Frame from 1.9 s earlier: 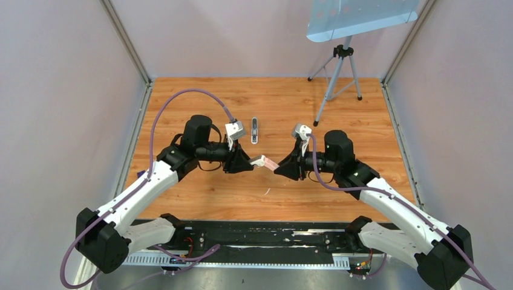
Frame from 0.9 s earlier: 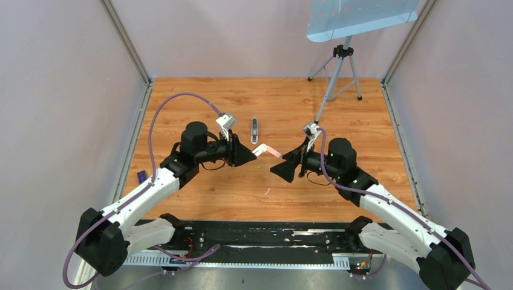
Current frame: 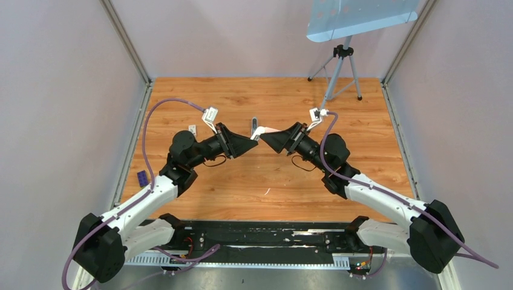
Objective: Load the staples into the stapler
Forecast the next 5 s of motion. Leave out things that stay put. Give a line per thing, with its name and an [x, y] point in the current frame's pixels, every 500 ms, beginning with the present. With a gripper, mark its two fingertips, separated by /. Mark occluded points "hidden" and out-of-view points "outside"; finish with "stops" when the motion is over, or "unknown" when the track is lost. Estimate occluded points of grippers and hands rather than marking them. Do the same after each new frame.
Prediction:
pink and white stapler: [264, 132] [260, 134] [263, 135] [282, 130] [289, 131] [289, 134] [289, 133] [289, 132] [289, 132] hidden hidden
left gripper: [258, 143]/[255, 139] [257, 144]/[254, 141] [254, 149]/[252, 146] [248, 157]/[233, 142] [240, 163]/[228, 145] [235, 163]/[225, 147] [234, 163]/[225, 147] [231, 162]/[223, 146] [212, 159]/[203, 137] [179, 166]/[177, 145] [167, 163]/[172, 147]
right gripper: [261, 137]/[265, 132] [257, 132]/[259, 128] [263, 131]/[264, 127] [281, 124]/[285, 127] [286, 128]/[293, 128] [285, 134]/[293, 133] [285, 135]/[294, 133] [281, 132]/[299, 129] [279, 143]/[299, 139] [275, 150]/[294, 145] [273, 150]/[293, 146]

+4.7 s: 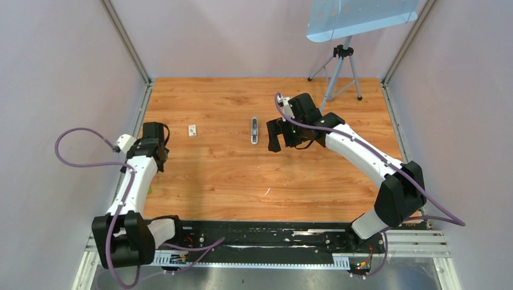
white staple box: [192, 130] [192, 130] [192, 130] [193, 130] [194, 131] [195, 132] [196, 133] [200, 134] [208, 144] [218, 158] hidden
left gripper: [163, 171]/[166, 152] [171, 157]/[178, 142] [179, 143]/[190, 131] [189, 134]/[202, 126] [189, 134]/[203, 127] [190, 133]/[204, 128] [191, 134]/[206, 129] [194, 135]/[207, 132] [202, 145]/[215, 143] [221, 167]/[232, 162] [249, 190]/[261, 173]
right gripper: [273, 151]/[292, 147] [274, 150]/[293, 145] [276, 148]/[295, 143] [279, 147]/[296, 142] [282, 147]/[300, 142] [286, 148]/[303, 143] [289, 149]/[306, 144] [290, 150]/[307, 146] [292, 156]/[309, 152] [295, 164]/[313, 162] [299, 162]/[319, 163]

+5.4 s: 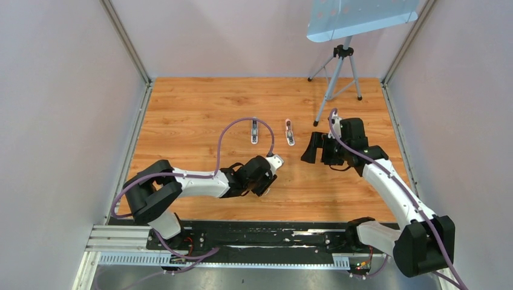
left gripper: [261, 195]/[276, 178] [262, 197]/[277, 178] [260, 196]/[276, 178] [258, 197]/[274, 179] [258, 197]/[273, 179] [257, 197]/[272, 179] [256, 197]/[271, 180] [255, 197]/[270, 181] [255, 197]/[269, 182] stops
right gripper: [303, 161]/[324, 163] [299, 160]/[310, 163] [290, 161]/[297, 164] [281, 168]/[286, 172] [275, 172]/[279, 176] [272, 174]/[276, 178] [270, 176]/[273, 179] [268, 178]/[271, 181] stops

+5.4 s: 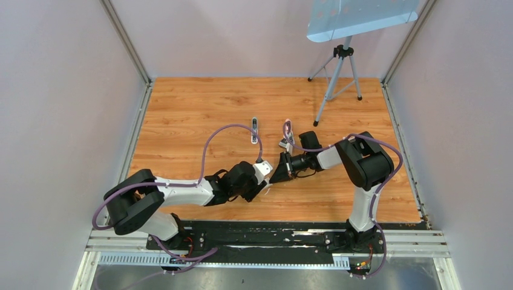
white staple box: [265, 183] [265, 183] [267, 182] [271, 180] [281, 177] [290, 174] stops
left gripper: [250, 202]/[266, 183] [249, 201]/[266, 183] [249, 201]/[265, 183] [249, 200]/[265, 182] [249, 200]/[265, 181] [248, 194]/[261, 175] [242, 170]/[238, 150] [239, 159]/[223, 142] [241, 174]/[233, 164] [242, 183]/[238, 178] [239, 182]/[236, 177]
right gripper: [269, 181]/[272, 183] [269, 181]/[272, 183] [271, 179]/[273, 181] [275, 176]/[277, 178] [286, 172]/[289, 176] [294, 169]/[300, 173] [291, 166]/[306, 168] [284, 168]/[303, 167] [268, 177]/[280, 176] [257, 182]/[264, 181] [257, 184]/[263, 182]

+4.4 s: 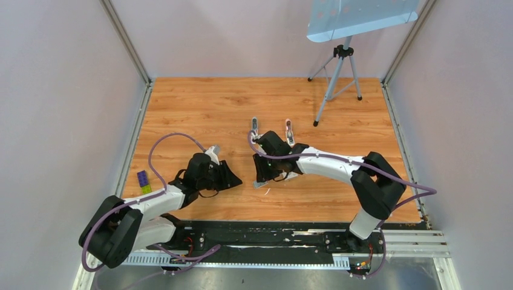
left gripper: [242, 183]/[238, 178] [240, 182]/[236, 178] [237, 182]/[234, 177] [236, 182]/[232, 177] [236, 182]/[232, 177] [236, 180]/[228, 169] [237, 176]/[224, 158] [236, 171]/[222, 150] [233, 166]/[222, 146] [230, 167]/[224, 147] [229, 168]/[224, 148]
right gripper: [257, 182]/[264, 181] [257, 184]/[263, 182] [257, 185]/[263, 183] [256, 187]/[263, 185] [257, 187]/[262, 185] [258, 187]/[262, 185] [259, 184]/[263, 182] [264, 174]/[268, 173] [278, 159]/[281, 159] [289, 147]/[293, 147] [289, 142]/[293, 142]

